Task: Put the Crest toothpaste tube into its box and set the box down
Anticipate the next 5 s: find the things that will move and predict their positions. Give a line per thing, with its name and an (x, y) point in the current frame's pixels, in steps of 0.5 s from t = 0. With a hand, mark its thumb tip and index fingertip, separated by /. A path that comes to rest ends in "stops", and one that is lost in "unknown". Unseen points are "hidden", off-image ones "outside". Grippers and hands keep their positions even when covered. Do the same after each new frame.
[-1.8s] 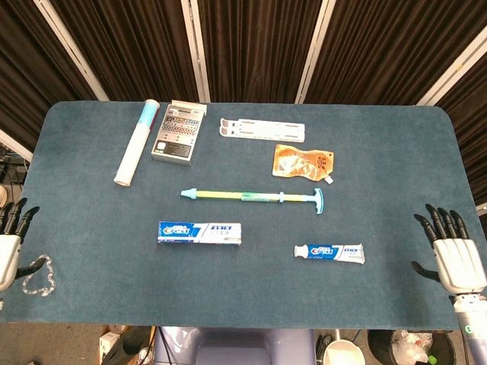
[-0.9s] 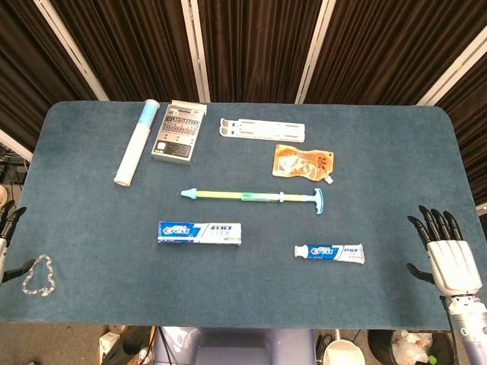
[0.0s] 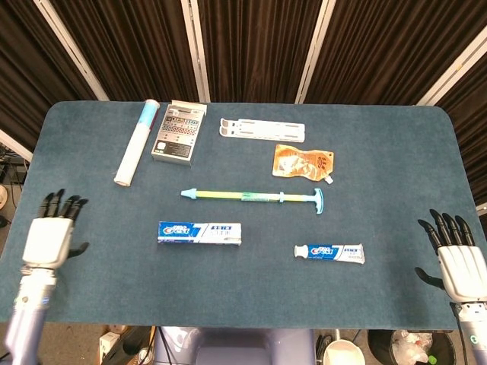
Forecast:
Crest toothpaste box: (199, 233) (199, 233) (199, 233) (199, 233) (200, 232) (201, 230) (200, 225) (169, 209) (131, 197) (114, 196) (112, 198)
left robot hand: (88, 244)/(87, 200) (126, 246)/(127, 206) (155, 247)/(157, 210) (172, 247)/(176, 212) (185, 246)/(190, 214) (188, 241)/(192, 215) (187, 236)/(191, 212) (155, 222)/(157, 196) (120, 213)/(120, 185) (104, 212)/(104, 184) (105, 215)/(105, 188)
right robot hand: (416, 268)/(419, 221) (418, 269)/(422, 221) (421, 270)/(425, 222) (425, 272)/(429, 223) (430, 273)/(434, 224) (436, 275)/(442, 226) (436, 274)/(441, 225) (412, 268)/(413, 219) (382, 266)/(379, 220) (363, 267)/(358, 227) (352, 269)/(345, 231)

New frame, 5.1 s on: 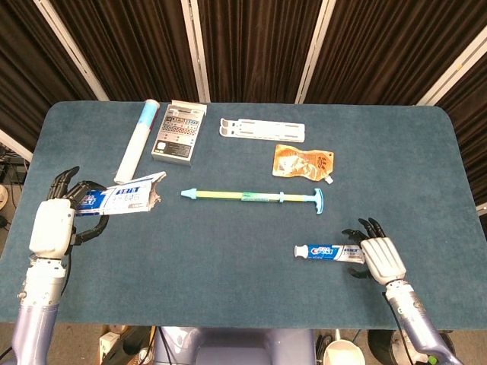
Crest toothpaste box: (112, 198) (127, 204) (134, 204) (129, 204) (130, 204) (129, 205) (122, 205) (121, 207) (147, 211) (161, 214) (161, 215)
Crest toothpaste tube: (330, 252) (330, 252) (330, 252) (330, 252) (330, 251) (331, 246) (345, 240) (380, 211) (365, 197) (343, 195) (301, 206)
left robot hand: (106, 215)/(105, 189) (121, 218)/(118, 195) (127, 219)/(125, 195) (123, 218)/(120, 195) (124, 219)/(121, 196) (123, 220)/(120, 197) (116, 221)/(113, 198) (116, 226)/(113, 201) (141, 228)/(140, 205) (154, 230)/(154, 207) (155, 231)/(154, 208)
right robot hand: (349, 269)/(342, 232) (348, 269)/(342, 233) (344, 268)/(338, 233) (334, 268)/(327, 234) (338, 263)/(334, 238) (343, 256)/(343, 239) (355, 248)/(356, 232) (381, 216)/(384, 198) (366, 205)/(368, 185) (343, 203)/(343, 182) (301, 214)/(296, 192)

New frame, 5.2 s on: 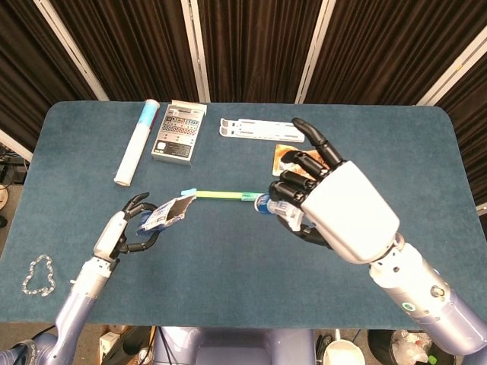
Crest toothpaste box: (163, 216) (170, 218) (181, 225) (183, 225) (187, 226) (192, 227) (198, 228) (200, 229) (202, 228) (198, 235) (199, 233)
Crest toothpaste tube: (279, 209) (249, 223) (235, 220) (244, 221) (246, 223) (244, 224) (237, 226) (237, 226) (237, 228) (234, 235) (232, 233)
left robot hand: (157, 232)/(157, 208) (164, 234)/(164, 210) (174, 240)/(175, 217) (177, 240)/(177, 217) (180, 240)/(181, 218) (185, 241)/(186, 218) (191, 242)/(192, 219) (193, 243)/(194, 221) (194, 243)/(196, 221) (189, 248)/(195, 223) (190, 247)/(195, 223)
right robot hand: (279, 217)/(272, 195) (249, 229)/(243, 208) (234, 227)/(228, 206) (245, 227)/(240, 208) (246, 230)/(243, 211) (244, 232)/(241, 213) (237, 233)/(235, 215) (237, 233)/(236, 215) (238, 236)/(237, 217) (236, 240)/(235, 223) (234, 240)/(234, 223)

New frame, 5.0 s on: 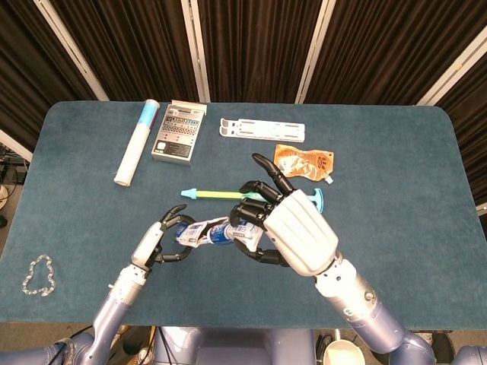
Crest toothpaste box: (199, 233) (200, 234) (202, 234) (205, 234) (208, 234) (208, 235) (205, 237) (203, 236) (204, 238) (209, 241) (212, 245)
Crest toothpaste tube: (232, 233) (230, 232) (231, 232) (235, 232) (238, 232) (239, 233) (237, 237) (235, 241) (230, 251) (230, 253) (231, 255)
left robot hand: (190, 247)/(195, 223) (193, 247)/(197, 223) (196, 249)/(200, 224) (199, 249)/(202, 225) (202, 249)/(204, 226) (203, 250)/(205, 227) (200, 252)/(204, 227) (196, 249)/(201, 226) (198, 252)/(203, 227) (204, 253)/(208, 230) (208, 257)/(213, 233)
right robot hand: (234, 240)/(234, 223) (232, 238)/(231, 222) (233, 238)/(233, 222) (236, 238)/(237, 222) (240, 239)/(242, 222) (241, 240)/(242, 224) (239, 246)/(239, 230) (237, 249)/(235, 234) (238, 271)/(224, 246) stops

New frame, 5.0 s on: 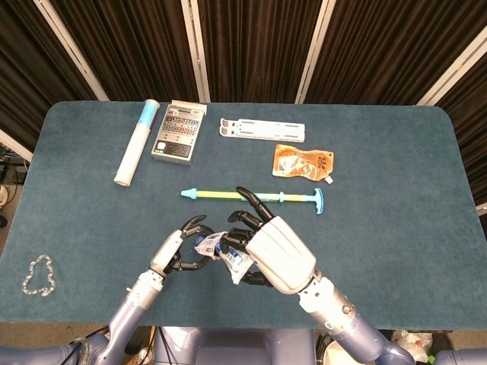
Crest toothpaste box: (212, 245) (215, 247) (215, 247) (209, 243) (187, 233) (160, 222) (152, 219) (152, 219) (161, 221) (163, 222) (156, 232)
Crest toothpaste tube: (231, 255) (233, 256) (236, 252) (231, 241) (206, 229) (174, 219) (165, 215) (168, 216) (186, 217) (189, 217) (178, 230)
left robot hand: (208, 257)/(213, 233) (211, 260)/(217, 235) (210, 260)/(218, 234) (204, 256)/(212, 230) (182, 248)/(189, 219) (156, 240)/(163, 208) (148, 237)/(156, 204) (146, 237)/(153, 205) (151, 236)/(157, 208) (153, 238)/(157, 210) (149, 248)/(159, 215)
right robot hand: (238, 275)/(224, 250) (241, 273)/(228, 248) (241, 265)/(226, 235) (250, 259)/(231, 218) (307, 231)/(300, 181) (383, 203)/(393, 149) (396, 202)/(404, 153) (397, 210)/(403, 163) (399, 213)/(405, 167) (406, 212)/(415, 165) (416, 209)/(428, 162)

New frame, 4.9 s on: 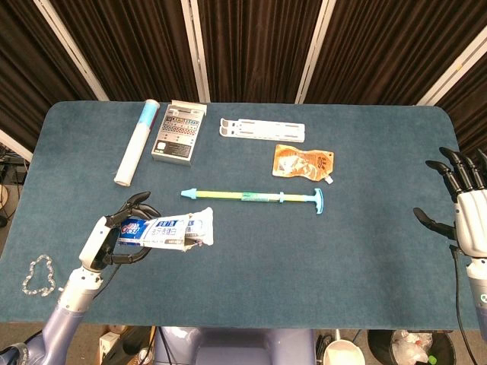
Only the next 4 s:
Crest toothpaste box: (155, 232) (158, 230) (160, 228) (173, 226) (182, 226) (185, 230) (175, 232) stops
left robot hand: (148, 248)/(159, 216) (149, 247)/(157, 212) (151, 244)/(152, 217) (163, 240)/(163, 217) (170, 238)/(171, 216) (173, 241)/(175, 219) (159, 246)/(167, 214) (141, 245)/(148, 200) (94, 236)/(97, 191)
right robot hand: (415, 209)/(426, 162) (420, 209)/(434, 163) (426, 211)/(441, 163) (433, 214)/(449, 168) (440, 217)/(458, 172) (443, 222)/(461, 178) (444, 225)/(462, 182) (448, 227)/(464, 184) (450, 236)/(463, 195)

